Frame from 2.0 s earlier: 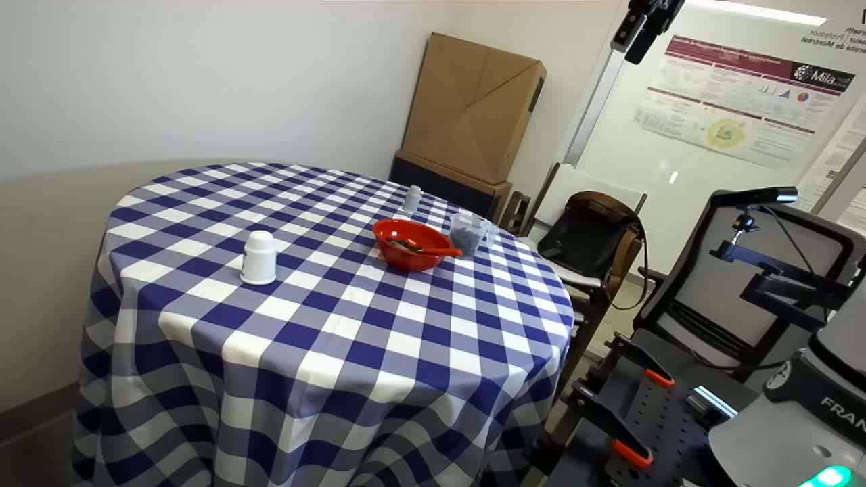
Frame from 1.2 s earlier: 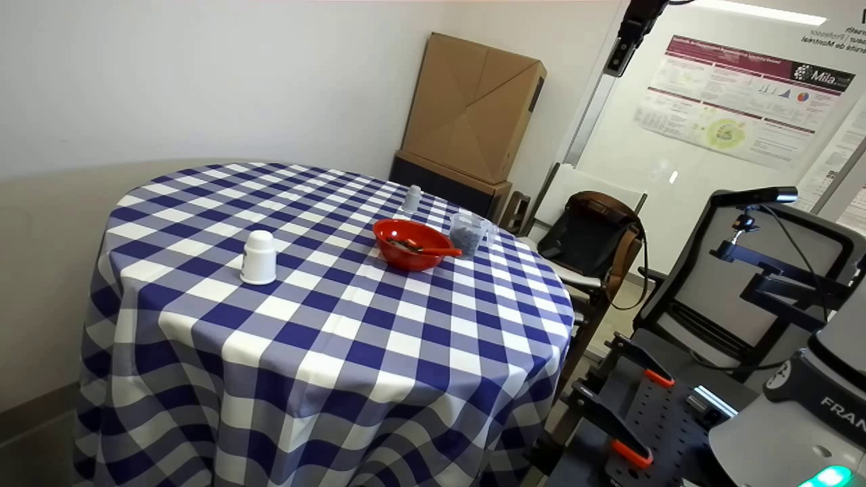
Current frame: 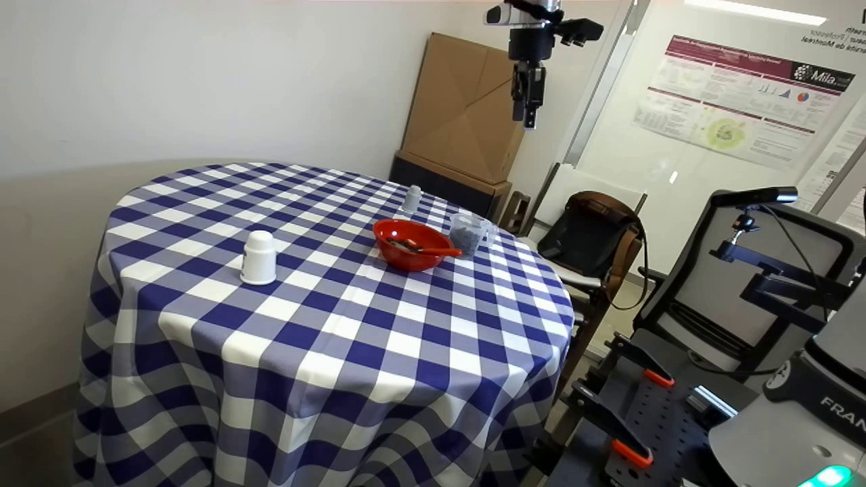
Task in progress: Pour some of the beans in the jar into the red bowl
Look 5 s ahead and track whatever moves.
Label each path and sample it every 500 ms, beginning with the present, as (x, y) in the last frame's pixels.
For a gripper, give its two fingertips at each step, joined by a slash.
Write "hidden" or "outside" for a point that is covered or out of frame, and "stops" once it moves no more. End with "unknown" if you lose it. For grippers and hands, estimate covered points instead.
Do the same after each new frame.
gripper: (518, 120)/(528, 130) (498, 141)/(511, 151) (493, 163)/(507, 173) (490, 177)/(504, 187) (485, 184)/(500, 194) (489, 191)/(503, 202) (483, 196)/(498, 209) (476, 197)/(490, 212) (481, 201)/(496, 216) (478, 202)/(493, 218) (476, 210)/(491, 227)

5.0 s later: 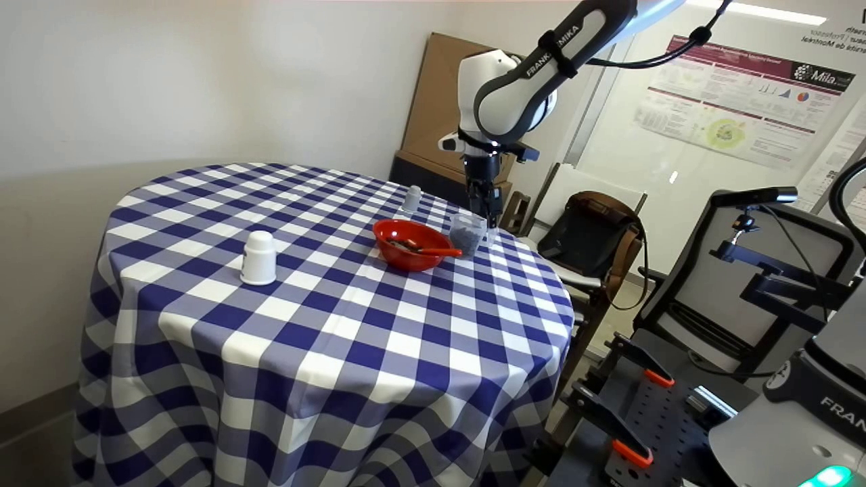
clear plastic measuring jar: (468, 234) (468, 234) (466, 233) (463, 230) (460, 221) (455, 199) (461, 164) (455, 153) (449, 174) (446, 183) (438, 177)
gripper: (476, 210)/(491, 227) (480, 219)/(491, 231) (482, 223)/(491, 233) (484, 225)/(488, 230) (480, 221)/(484, 226) (472, 196)/(477, 201) (481, 146)/(487, 152) (472, 127)/(481, 134) (467, 146)/(475, 154) (463, 154)/(472, 162) (445, 143)/(455, 151)

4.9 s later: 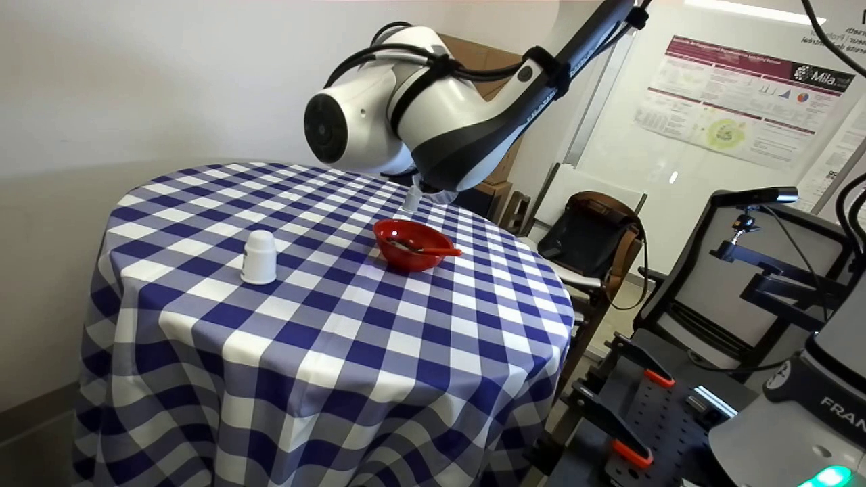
clear plastic measuring jar: (438, 177) hidden hidden hidden hidden hidden hidden (457, 193) (456, 200) (459, 177) (461, 169)
gripper: (449, 146)/(459, 154) (435, 139)/(446, 147) (425, 136)/(437, 143) (426, 134)/(438, 140) (426, 130)/(439, 136) (433, 133)/(445, 139) (454, 143)/(466, 150) (468, 157)/(477, 165) (473, 168)/(480, 176) (486, 148)/(491, 154) (494, 151)/(495, 156)

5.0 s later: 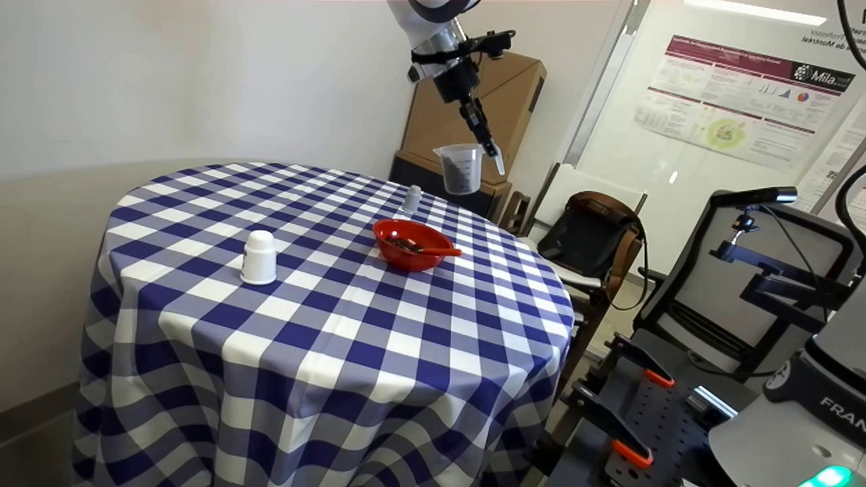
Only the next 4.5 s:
clear plastic measuring jar: (461, 169) (458, 167) (464, 178) (462, 195) (459, 209) (457, 219) stops
gripper: (494, 151)/(495, 156) (490, 162)/(488, 165) (494, 174)/(491, 176) (495, 193)/(491, 195) (486, 209)/(482, 212) (485, 220)/(481, 223) (484, 214)/(474, 221) (476, 176)/(459, 182) (482, 137)/(459, 138) (512, 116)/(491, 122)

